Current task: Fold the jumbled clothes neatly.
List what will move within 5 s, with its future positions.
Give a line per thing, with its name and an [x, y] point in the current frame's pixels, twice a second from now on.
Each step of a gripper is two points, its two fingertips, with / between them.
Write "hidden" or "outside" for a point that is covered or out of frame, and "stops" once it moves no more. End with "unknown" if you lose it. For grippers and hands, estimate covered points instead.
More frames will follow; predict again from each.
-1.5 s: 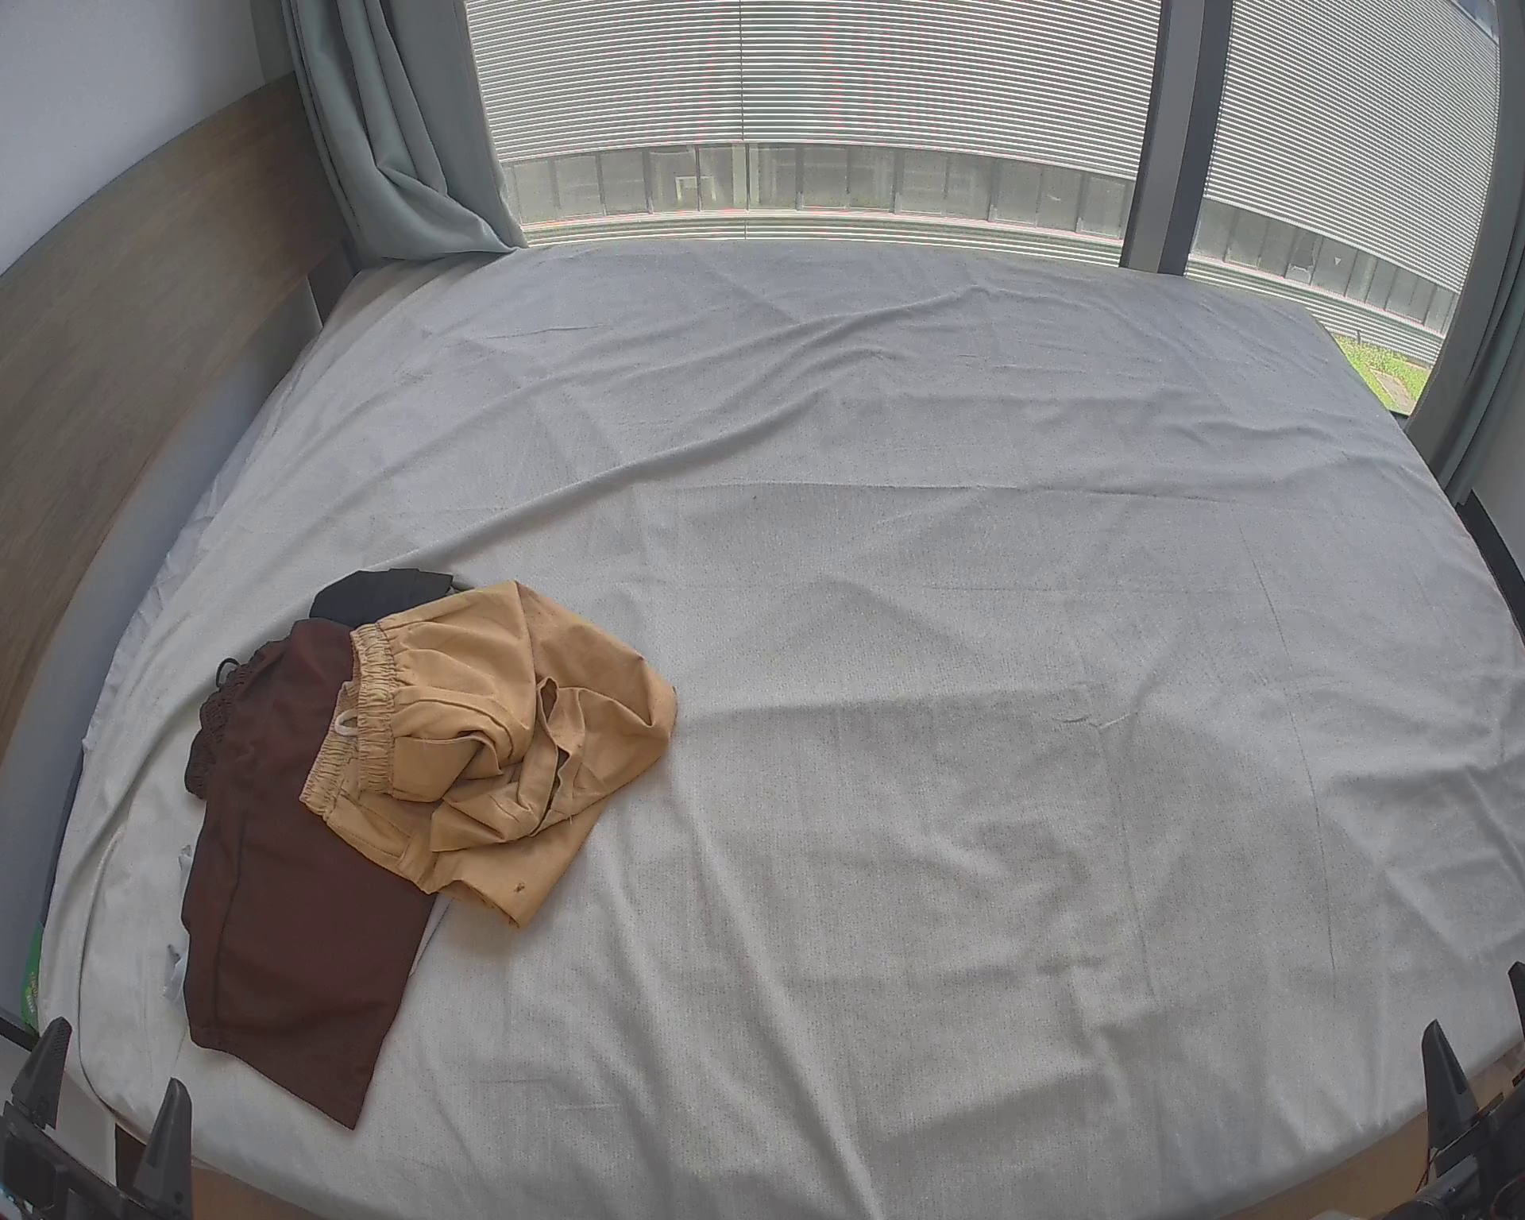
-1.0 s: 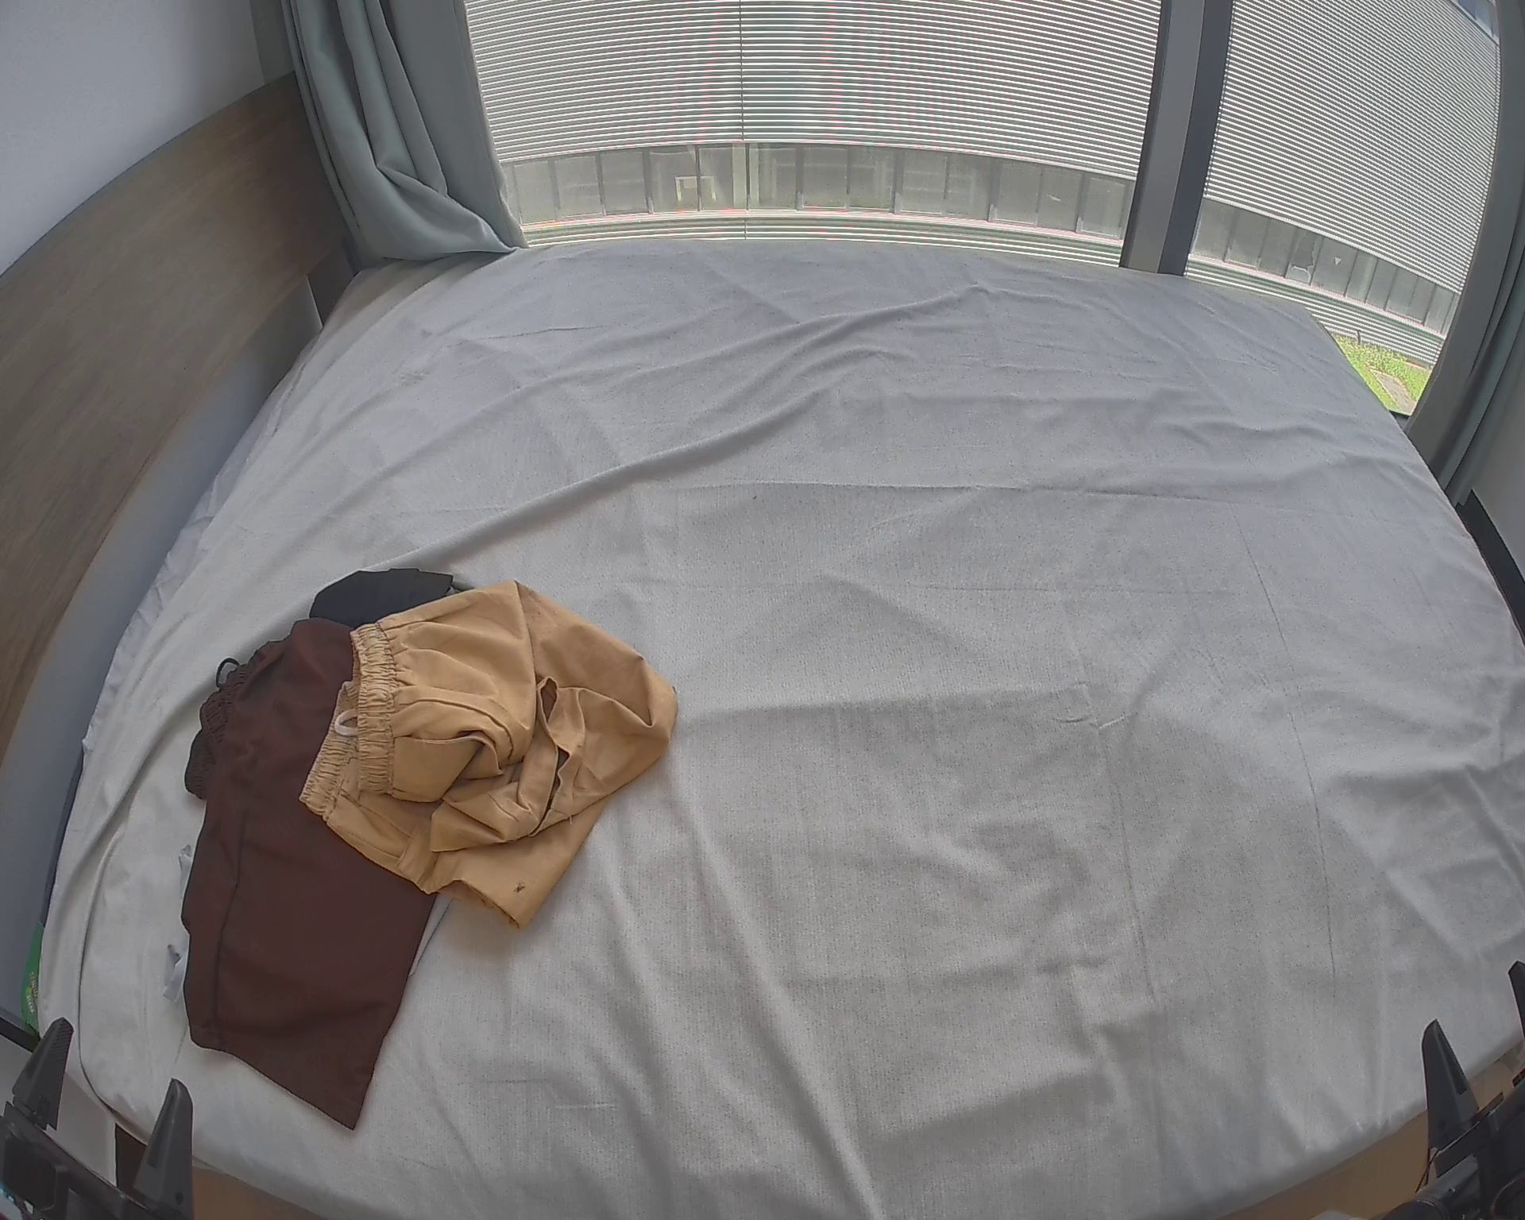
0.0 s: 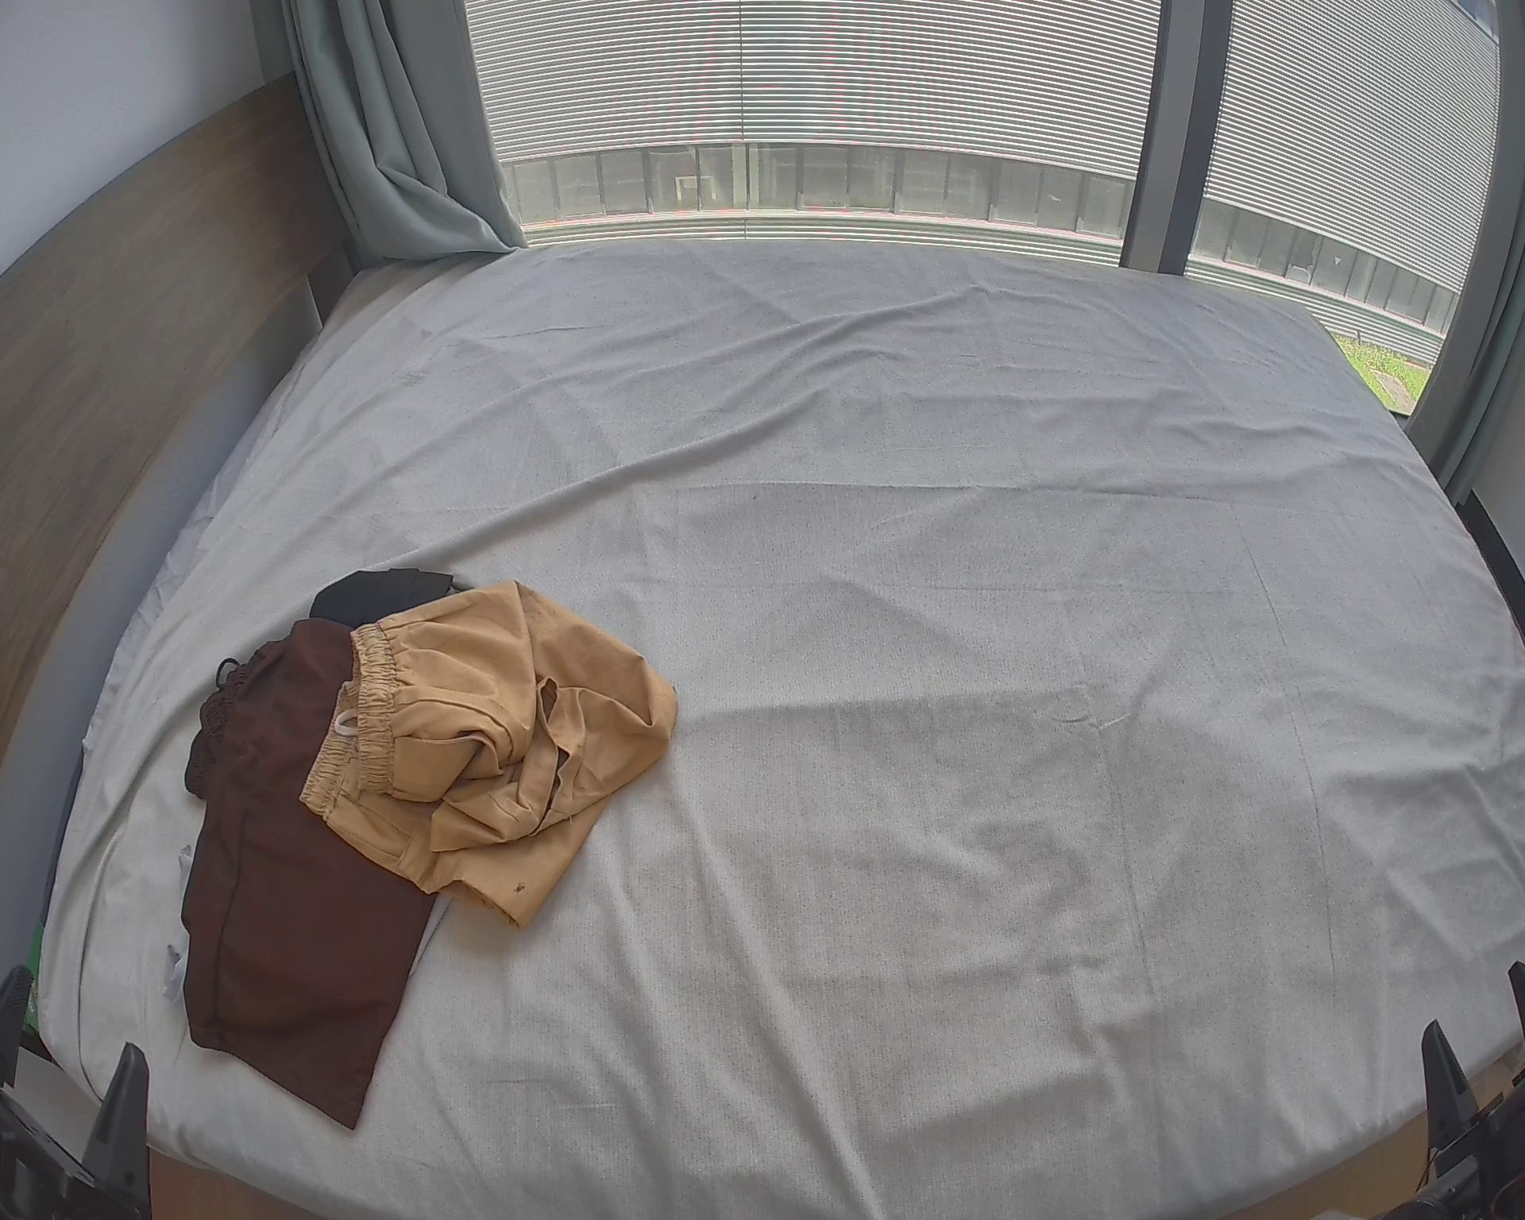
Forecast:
robot's left gripper: [31, 971]/[134, 1047] [99, 975]/[193, 1061] [121, 881]/[208, 946] [207, 787]/[295, 831] [245, 745]/[322, 766] [278, 735]/[351, 746] [299, 720]/[370, 726] [318, 729]/[386, 731] [333, 726]/[398, 724] [351, 709]/[413, 704] [378, 730]/[438, 728]

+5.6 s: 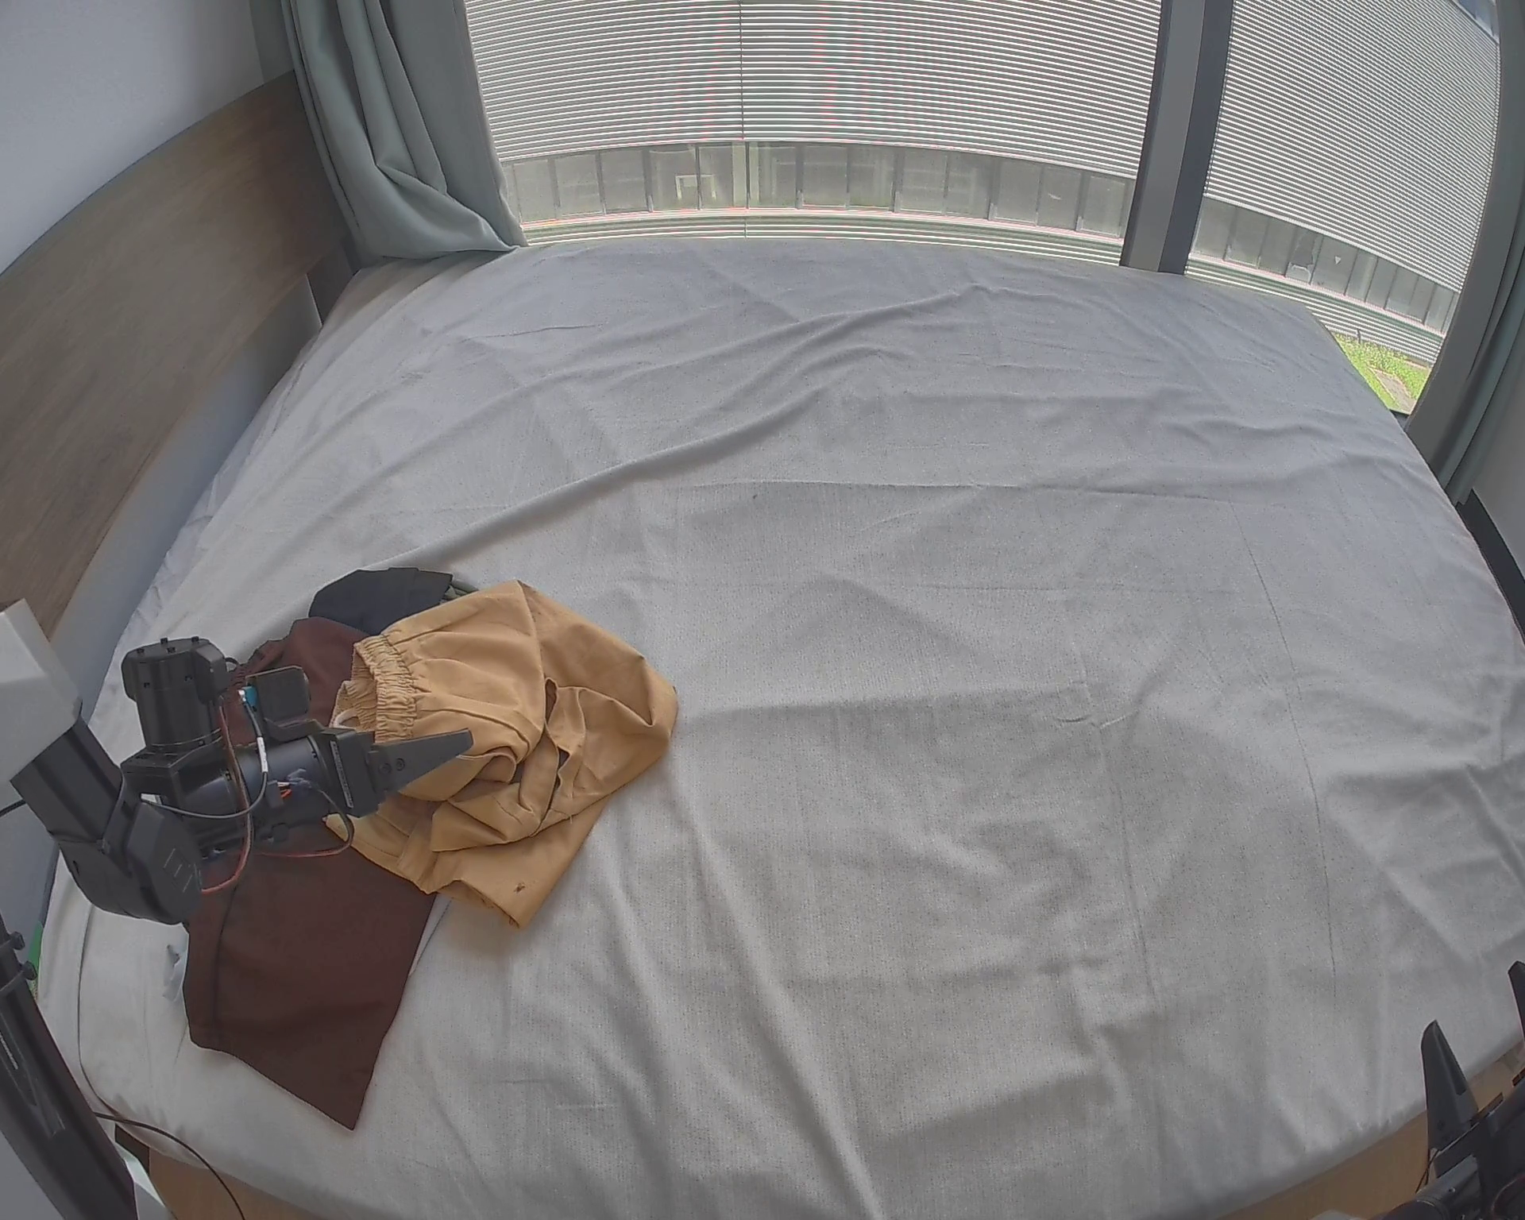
tan drawstring shorts: [491, 743] [493, 743] [496, 746] [499, 743] [503, 741] [507, 736] [511, 731] [525, 729] [574, 741] [624, 753] [681, 782]
robot's left gripper: [412, 737]/[471, 741] [426, 738]/[485, 742] [454, 740]/[457, 741] [446, 710]/[449, 710] [434, 667]/[437, 666] [451, 618]/[455, 617] [456, 596]/[460, 593] [497, 527]/[501, 522] [586, 521]/[590, 516] [704, 559]/[709, 554] [848, 625]/[854, 621]

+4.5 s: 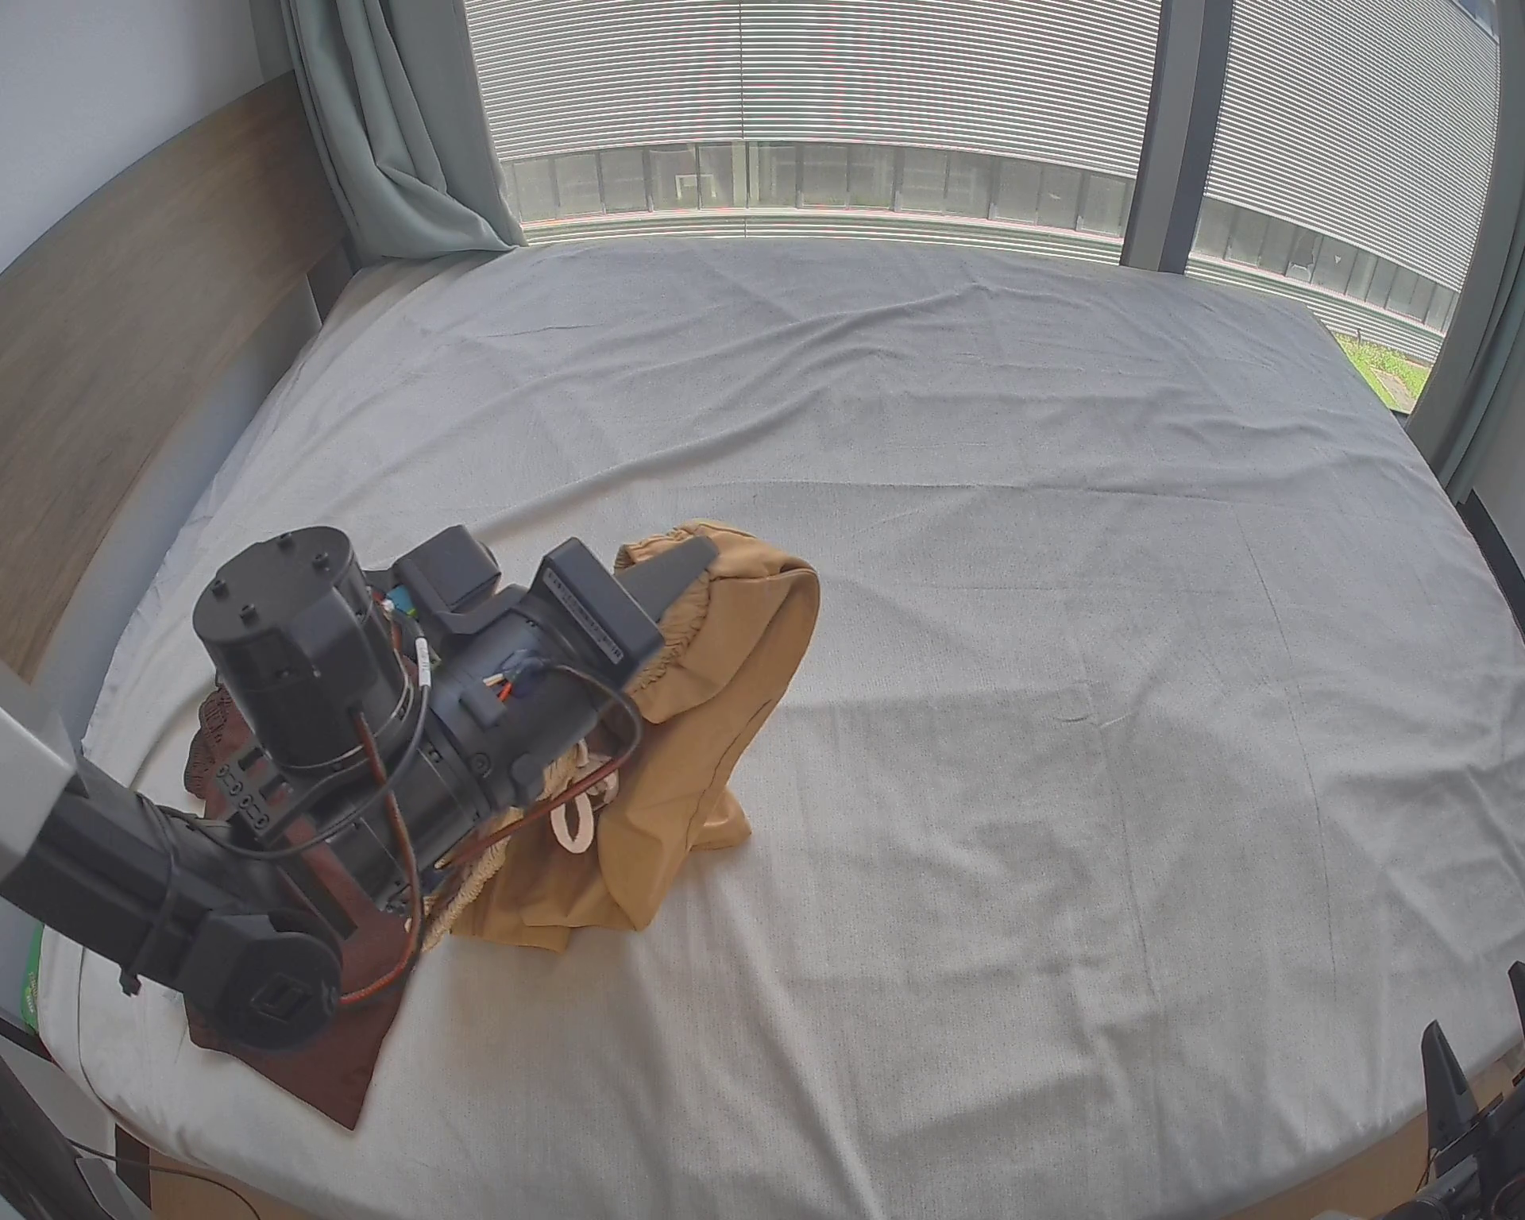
tan drawstring shorts: [624, 753] [681, 782] [737, 811] [870, 828] [1023, 841] [1082, 843] [998, 832] [913, 844] [882, 858] [851, 872] [820, 886]
robot's left gripper: [704, 559]/[709, 554] [848, 625]/[854, 621] [991, 695]/[997, 692] [1112, 737]/[1119, 735] [1287, 613]/[1295, 609] [1324, 416]/[1332, 408] [1021, 518]/[1027, 512] [836, 559]/[841, 554] [697, 588]/[700, 584] [589, 669]/[593, 667] [520, 719]/[524, 718]

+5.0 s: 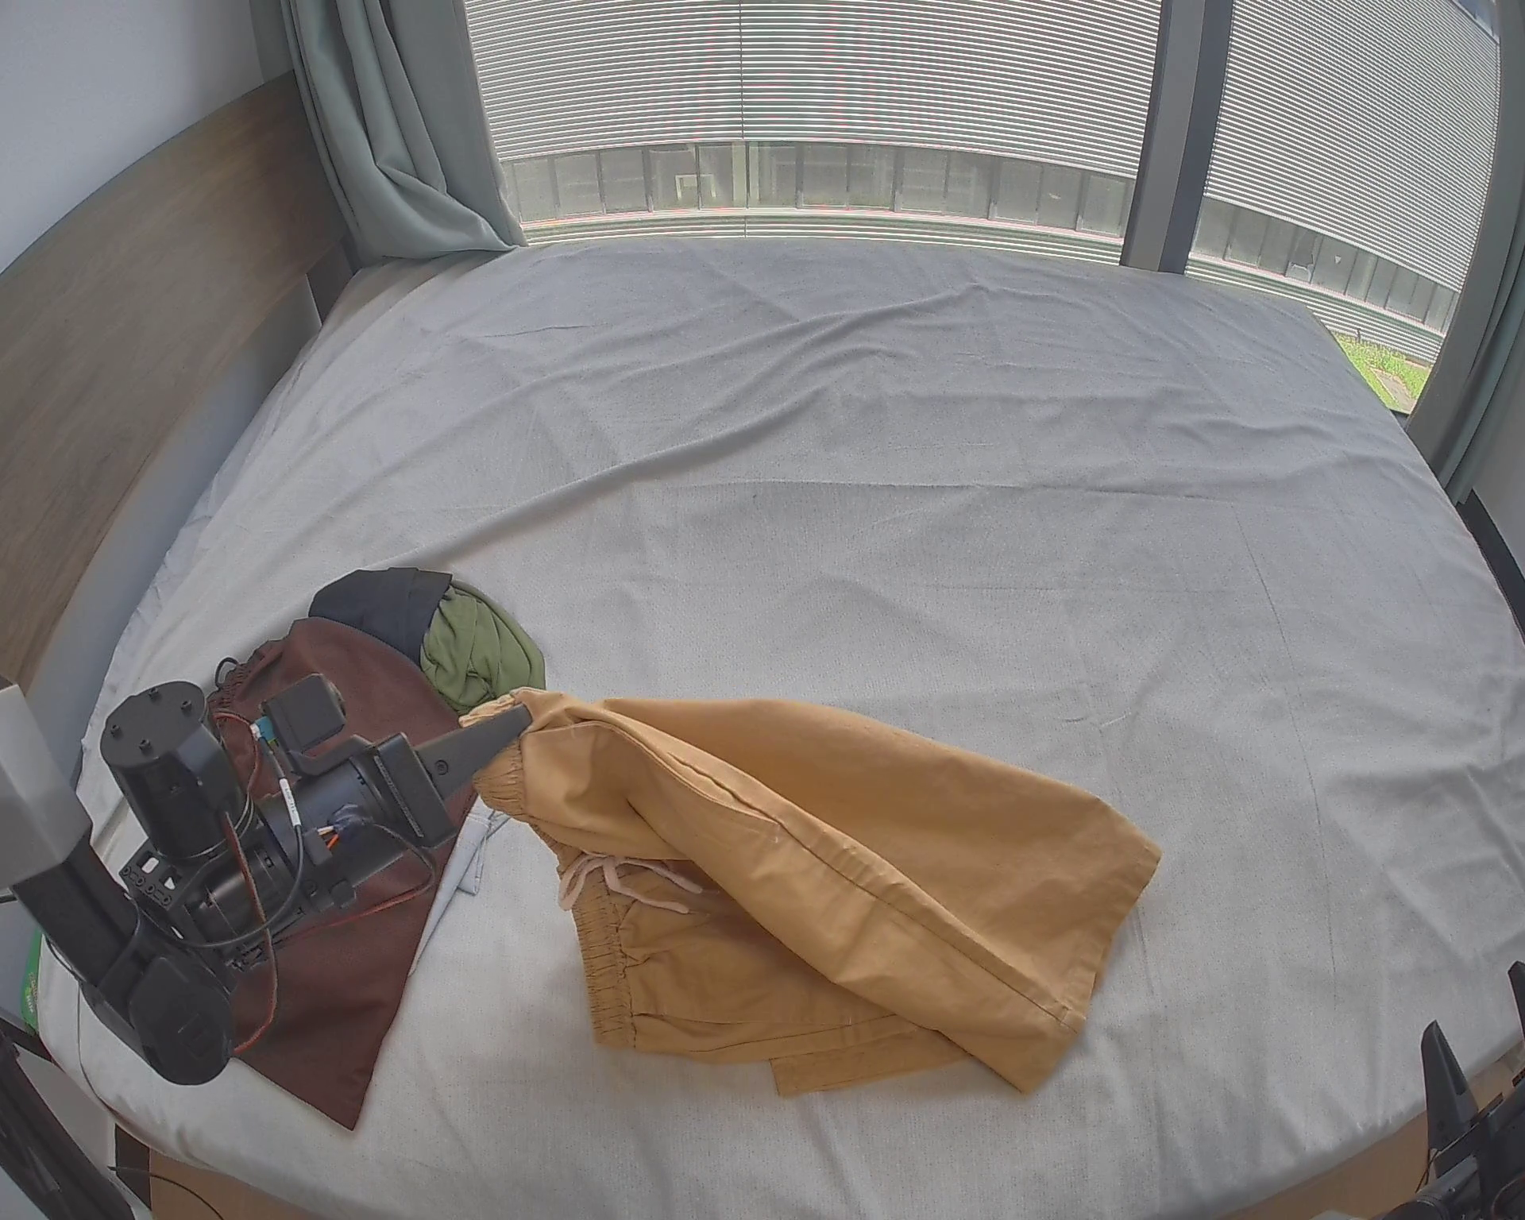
robot's left gripper: [520, 719]/[524, 718] [495, 751]/[499, 750] [504, 769]/[508, 769] stops
robot's right gripper: [1433, 1024]/[1514, 966] [1431, 1026]/[1512, 968] [1433, 1024]/[1514, 966] [1462, 1001]/outside [1517, 867]/outside [1378, 905]/[1443, 862] [1312, 884]/[1378, 852] [1237, 851]/[1306, 823] [1174, 884]/[1238, 858] [1131, 919]/[1199, 900] [1104, 941]/[1173, 932]

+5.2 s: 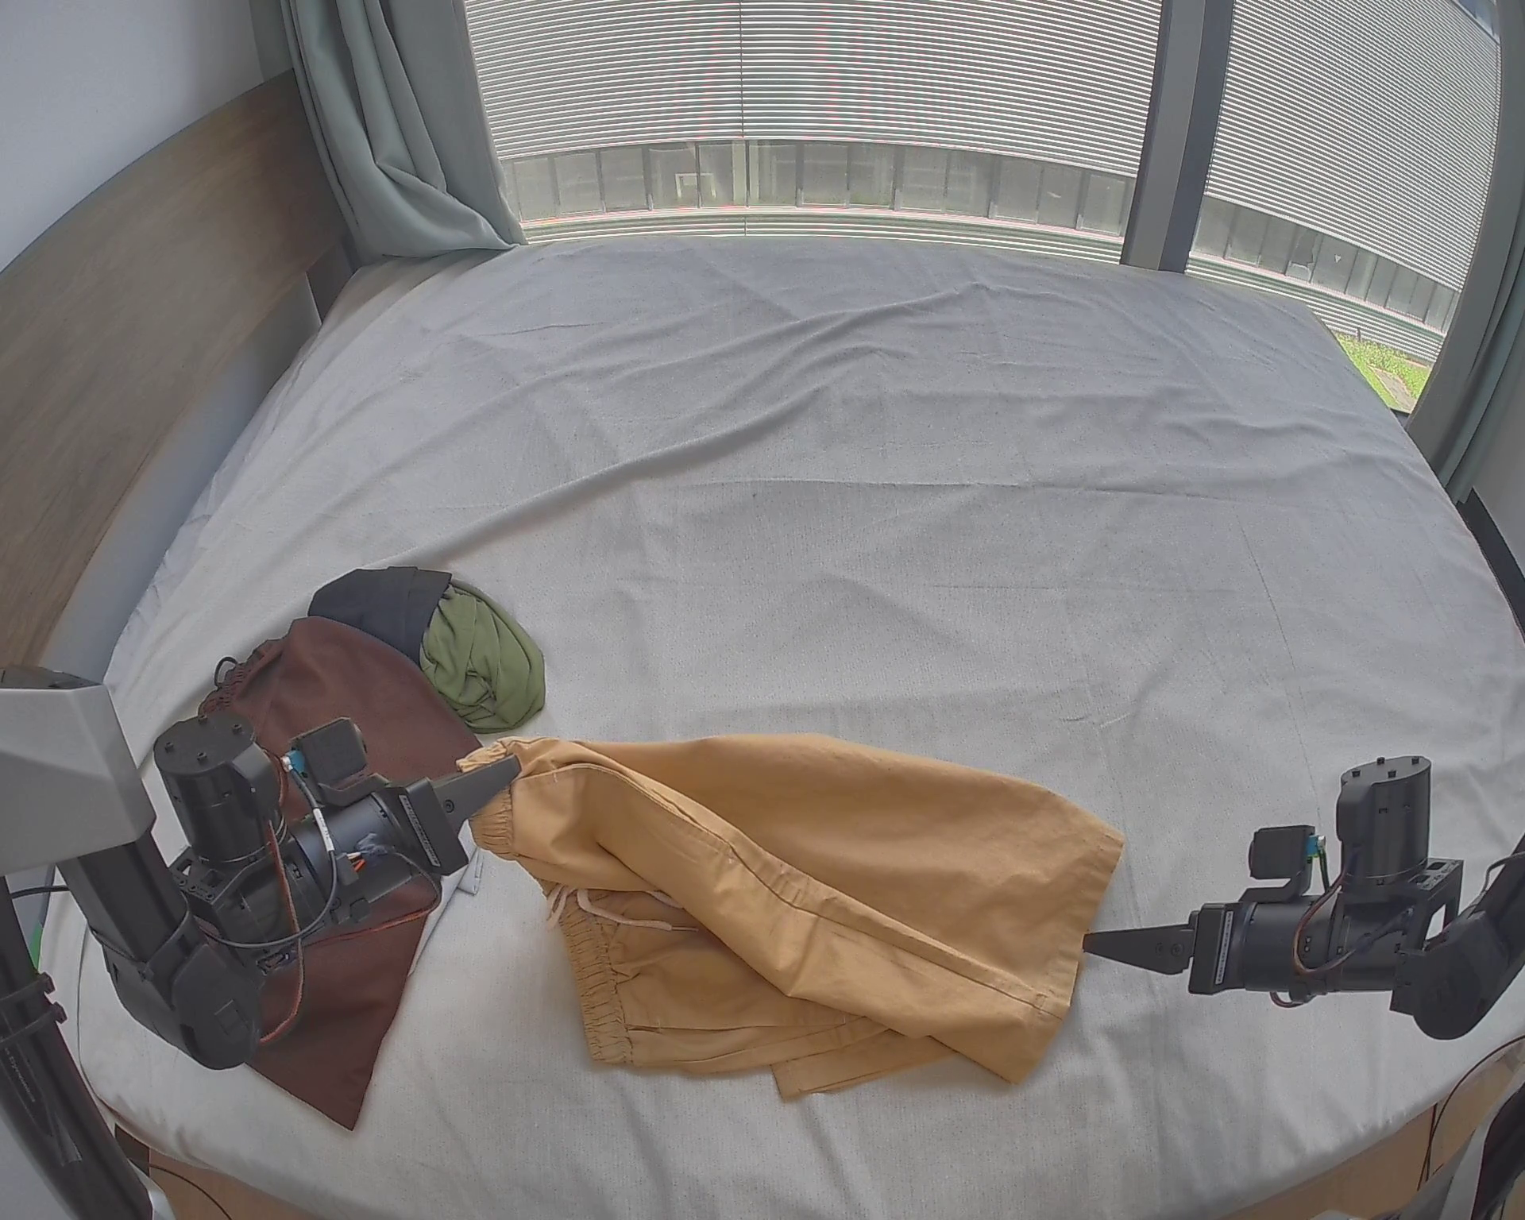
robot's right gripper: [1088, 937]/[1156, 930] [1053, 972]/[1123, 970] [1024, 955]/[1090, 961] [1010, 988]/[1078, 992] [980, 1004]/[1048, 1005] [995, 1009]/[1017, 1009] [1039, 931]/[1042, 931] [1061, 840]/[1063, 840] [1038, 866]/[1067, 871] [1009, 867]/[1054, 872] [988, 859]/[1034, 861]

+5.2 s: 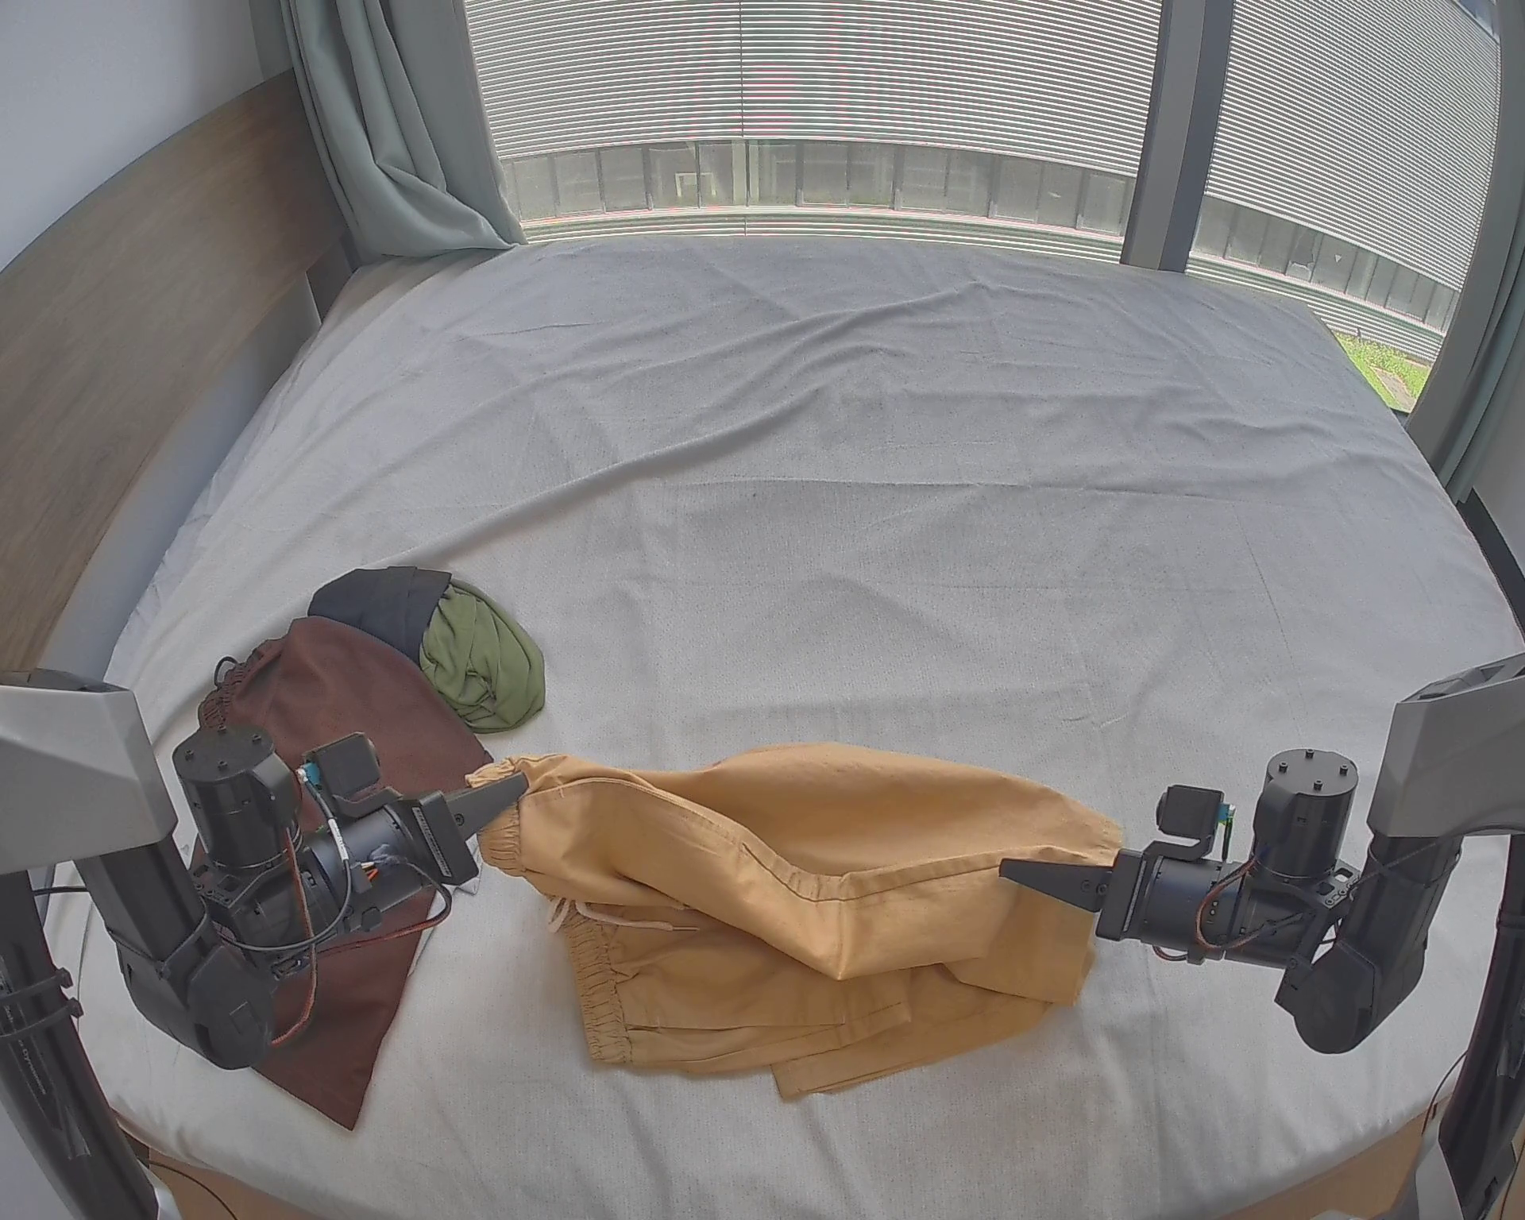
tan drawstring shorts: [801, 905] [801, 901] [786, 877] [773, 852] [767, 826] [767, 811] [772, 798] [777, 793] stops
robot's left gripper: [520, 785]/[524, 784] [520, 773]/[524, 773] [500, 702]/[504, 701] [489, 641]/[493, 641] [470, 595]/[474, 596] [451, 593]/[456, 593] [453, 597]/[457, 598] [450, 598]/[454, 598] [448, 600]/[452, 600] stops
robot's right gripper: [1004, 862]/[1022, 862] [1016, 857]/[1018, 857] [1035, 823]/[1037, 823] [1049, 783]/[1051, 783] [1060, 743]/[1062, 743] [1086, 704]/[1088, 704] [1105, 676]/[1107, 677] [1117, 662]/[1119, 662] [1132, 647]/[1133, 647] [1140, 642]/[1141, 643] [1149, 636]/[1150, 636]

